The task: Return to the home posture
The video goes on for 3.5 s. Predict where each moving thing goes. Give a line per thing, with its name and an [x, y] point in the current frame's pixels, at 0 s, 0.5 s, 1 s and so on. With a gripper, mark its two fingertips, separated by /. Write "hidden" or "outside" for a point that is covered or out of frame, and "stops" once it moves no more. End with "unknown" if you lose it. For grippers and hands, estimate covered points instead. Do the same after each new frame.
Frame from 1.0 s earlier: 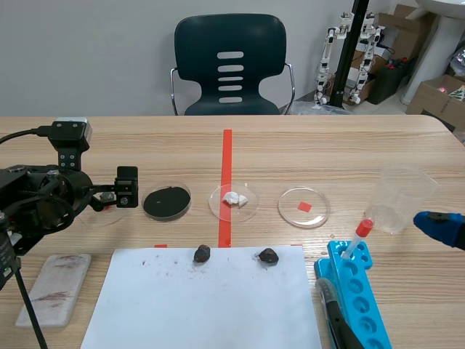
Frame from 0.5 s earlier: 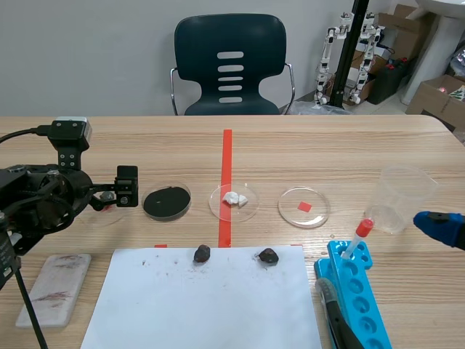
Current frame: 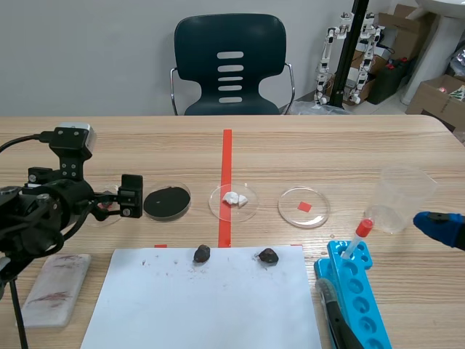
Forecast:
robot's left gripper: [85, 180]/[136, 183] [64, 186]/[125, 206] [44, 227]/[120, 277] [32, 242]/[117, 305] stops

